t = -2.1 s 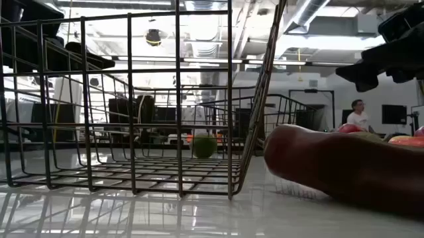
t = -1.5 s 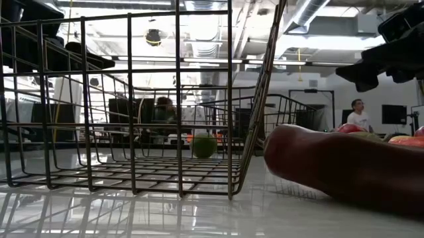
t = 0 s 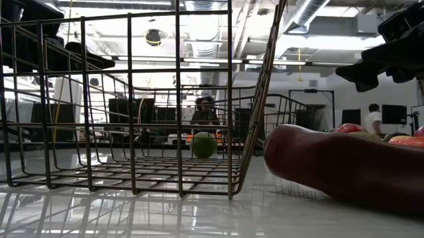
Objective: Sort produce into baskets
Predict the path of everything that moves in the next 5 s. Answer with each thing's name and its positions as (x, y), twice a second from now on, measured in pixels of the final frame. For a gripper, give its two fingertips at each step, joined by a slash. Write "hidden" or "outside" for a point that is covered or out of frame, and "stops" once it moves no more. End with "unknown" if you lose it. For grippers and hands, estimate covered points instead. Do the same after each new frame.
robot's left gripper: (115, 65)/(104, 67) (115, 65)/(104, 67) (115, 65)/(104, 67) (115, 65)/(104, 67) (115, 58)/(104, 58) (108, 22)/(84, 1) (112, 34)/(95, 7) (122, 66)/(123, 50) (147, 63)/(150, 44) (173, 51)/(180, 37) (171, 81)/(173, 74)
robot's right gripper: (361, 58)/(336, 73) (361, 58)/(336, 73) (361, 58)/(336, 73) (361, 58)/(336, 73) (361, 58)/(336, 73) (362, 60)/(336, 72) (359, 50)/(334, 63) (358, 26)/(334, 54) (339, 66)/(333, 86) (335, 80)/(335, 91) (322, 81)/(321, 91)

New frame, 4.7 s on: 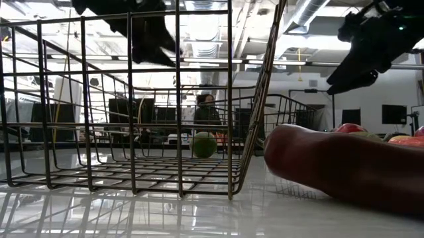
metal wire basket: (137, 106) (137, 106) (137, 106) (137, 106) (137, 106) (135, 106) (133, 108) (131, 110) (129, 112) stops
robot's left gripper: (175, 66)/(182, 56) (179, 86)/(183, 75) (185, 103)/(196, 85) (184, 107)/(203, 94) (183, 130)/(206, 120) (192, 137)/(215, 126) (191, 138)/(213, 126) (188, 139)/(209, 129) (197, 141)/(218, 132) (195, 148)/(214, 140) (197, 147)/(209, 141)
robot's right gripper: (327, 82)/(327, 93) (318, 76)/(318, 87) (313, 69)/(312, 81) (311, 70)/(311, 81) (311, 70)/(308, 81) (305, 67)/(304, 76) (304, 66)/(303, 75) (304, 66)/(303, 75) (304, 66)/(302, 75) (303, 69)/(301, 77) (303, 69)/(301, 78)

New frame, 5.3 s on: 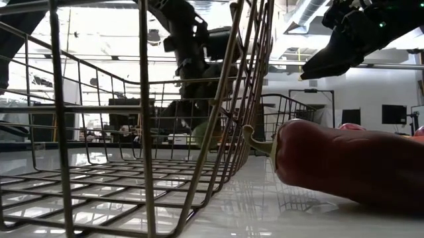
green lime: (206, 136) (231, 65) (237, 64) (238, 114) (238, 144) stops
round red fruit: (350, 137) (350, 137) (350, 137) (350, 137) (350, 137) (350, 137) (350, 137) (350, 137) (348, 132) (342, 107) (282, 69)
robot's left gripper: (203, 137)/(215, 130) (230, 72)/(240, 63) (235, 77)/(245, 73) (239, 87)/(249, 85) (271, 55)/(278, 52) (256, 40)/(262, 37) (251, 37)/(253, 35) (251, 42)/(256, 42) (228, 40)/(236, 35) (222, 47)/(230, 45) (227, 26)/(237, 22)
robot's right gripper: (303, 69)/(301, 78) (302, 69)/(301, 77) (303, 68)/(302, 78) (311, 73)/(311, 83) (329, 111)/(327, 117) (328, 109)/(330, 106) (341, 115)/(341, 112) (354, 130)/(354, 127) (349, 143)/(352, 139) (348, 117)/(347, 114) (277, 71)/(283, 71)

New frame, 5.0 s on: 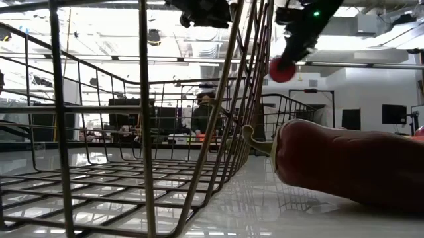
round red fruit: (282, 69) (276, 136) (263, 136) stops
green pepper: hidden hidden hidden hidden hidden hidden hidden hidden hidden (372, 134) (322, 136)
robot's left gripper: (227, 26)/(237, 22) (222, 33)/(232, 31) (207, 34)/(214, 30) (183, 18)/(188, 11) (172, 22)/(177, 16) (175, 15)/(180, 5) stops
robot's right gripper: (277, 71)/(283, 71) (279, 80)/(284, 79) (322, 88)/(330, 86) (337, 113)/(346, 108) (346, 116)/(350, 116) (357, 104)/(359, 112) (364, 135)/(365, 132) (355, 140)/(354, 134) (362, 159)/(362, 153) (363, 155)/(363, 152) (330, 86)/(330, 90)

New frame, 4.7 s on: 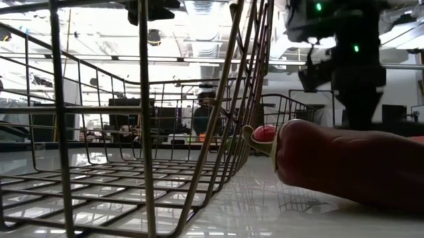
green pepper: (372, 134) (288, 137) (203, 140) (149, 143) (139, 146) (134, 147) stops
white garlic bulb: hidden hidden hidden hidden hidden hidden hidden hidden (311, 106) (264, 44) (234, 81)
robot's right gripper: (358, 138)/(358, 137) (298, 39)/(298, 50) outside/(206, 17) (244, 3)/(239, 26) (330, 72)/(324, 76) (317, 113)/(312, 115) (305, 144)/(297, 139) (308, 148)/(302, 144) (316, 116)/(310, 115) (275, 36)/(271, 45) (250, 38)/(245, 51)

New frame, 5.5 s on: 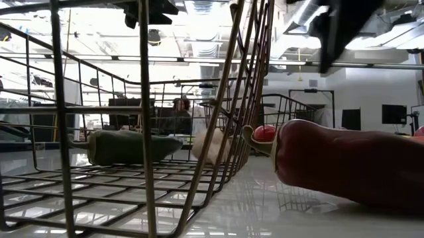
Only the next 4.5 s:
orange carrot: (413, 148) (413, 148) hidden hidden (317, 1) (284, 36) (231, 93) (209, 116) stops
robot's right gripper: (336, 58)/(324, 72) (406, 129)/(393, 131) (412, 153)/(401, 152) outside/(418, 150) (366, 32)/(356, 49) outside/(243, 3) (307, 60)/(302, 77) (327, 114)/(325, 123) (338, 154)/(337, 153) (344, 120)/(340, 121)

